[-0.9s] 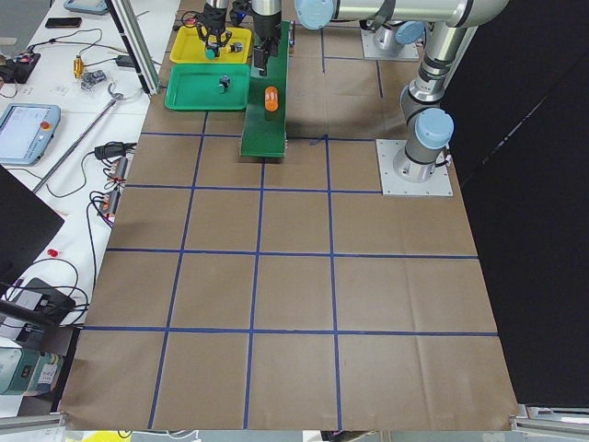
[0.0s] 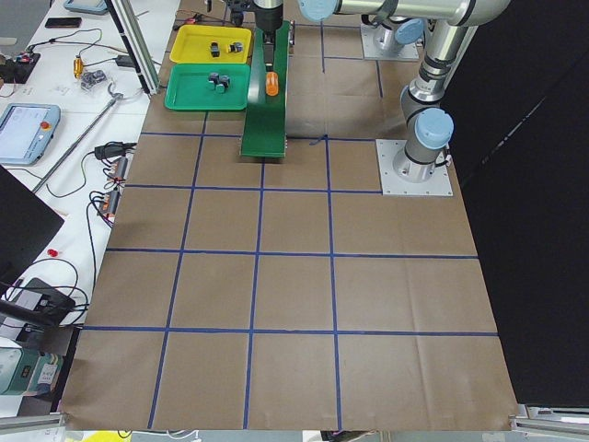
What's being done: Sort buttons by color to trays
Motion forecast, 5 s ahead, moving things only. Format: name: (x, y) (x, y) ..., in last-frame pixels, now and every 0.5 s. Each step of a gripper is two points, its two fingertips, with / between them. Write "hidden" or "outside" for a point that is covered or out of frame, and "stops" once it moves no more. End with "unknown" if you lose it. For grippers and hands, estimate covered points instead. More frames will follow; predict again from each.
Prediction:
orange cylinder: (271, 84) (269, 77) (268, 70) (270, 63) (272, 56) (273, 49) (273, 42) (274, 36) hidden hidden hidden
robot's right gripper: (231, 25)/(210, 16) outside outside outside outside outside outside outside stops

